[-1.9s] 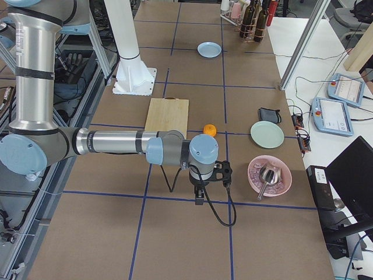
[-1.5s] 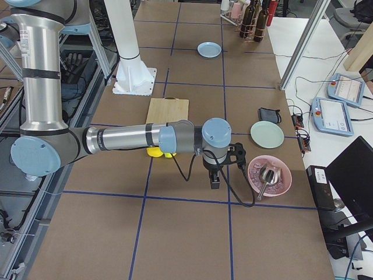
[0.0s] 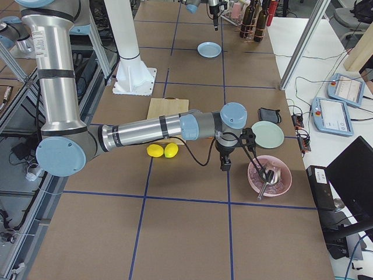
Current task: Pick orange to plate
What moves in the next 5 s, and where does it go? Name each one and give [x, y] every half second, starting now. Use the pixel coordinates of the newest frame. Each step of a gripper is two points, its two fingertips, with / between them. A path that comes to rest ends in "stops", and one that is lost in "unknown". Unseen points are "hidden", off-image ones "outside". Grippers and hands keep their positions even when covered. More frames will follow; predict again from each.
light blue plate: [209, 50] [209, 50] [209, 50] [209, 50] [209, 50] [209, 50] [212, 46] [214, 50] [215, 58] [215, 67] [209, 79]
robot's left gripper: [217, 24]/[216, 28] [213, 34]/[213, 39] [210, 39]/[210, 43] [209, 41]/[209, 44] [209, 43]/[209, 46] [209, 44]/[209, 45] [209, 41]/[209, 41] [218, 36]/[218, 36] [218, 45]/[218, 45] [210, 62]/[210, 62] [204, 73]/[204, 73]
robot's right gripper: [219, 149]/[222, 168] [222, 144]/[225, 162] [223, 142]/[225, 160] [223, 142]/[225, 160] [223, 140]/[225, 158] [223, 139]/[225, 157] [225, 135]/[227, 152] [228, 126]/[229, 142] [225, 118]/[225, 132] [218, 116]/[218, 129] [215, 117]/[215, 129]

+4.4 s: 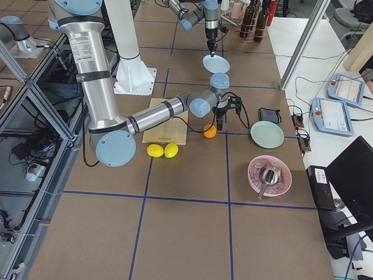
orange: [210, 131] [210, 131] [210, 131] [210, 132] [210, 132] [210, 132] [210, 132] [210, 132] [210, 132] [211, 130] [212, 115]
light blue plate: [216, 64] [211, 75] [207, 84] stops
robot's left gripper: [212, 57]/[212, 57] [205, 71]/[205, 71] [202, 75]/[202, 75] [202, 71]/[205, 74] [202, 68]/[207, 72] [202, 67]/[207, 71] [202, 67]/[207, 71] [202, 67]/[206, 71] [202, 67]/[207, 71] [203, 66]/[207, 70] [209, 53]/[210, 58]
robot's right gripper: [220, 116]/[220, 129] [215, 116]/[215, 129] [214, 118]/[214, 130] [210, 121]/[211, 134] [210, 124]/[210, 136] [210, 124]/[210, 136] [211, 125]/[211, 137] [211, 126]/[211, 138] [211, 125]/[211, 137] [211, 126]/[211, 135] [214, 110]/[215, 120]

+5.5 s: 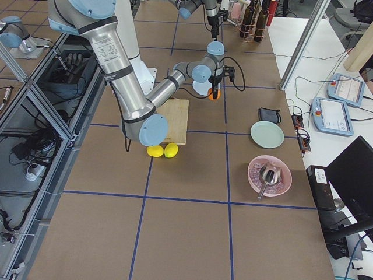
orange: [214, 94] [211, 87] [210, 86] [209, 84] [207, 84] [206, 84] stops
robot's left gripper: [218, 34]/[216, 41] [219, 21]/[214, 29] [221, 5]/[217, 13] outside/[216, 7] outside/[214, 2] outside outside stops
robot's right gripper: [214, 89]/[214, 98] [208, 80]/[209, 88] [206, 78]/[207, 85] [206, 77]/[207, 85] [212, 72]/[213, 82] [216, 82]/[219, 92] [221, 100]/[226, 112] [221, 125]/[227, 139] [211, 159]/[216, 179] [204, 176]/[208, 197] [204, 184]/[207, 205]

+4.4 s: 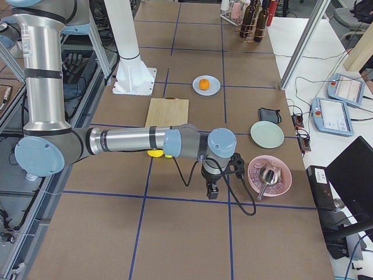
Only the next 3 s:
robot's right gripper: [206, 173]/[210, 193] [203, 182]/[206, 203] [207, 184]/[208, 205] stops

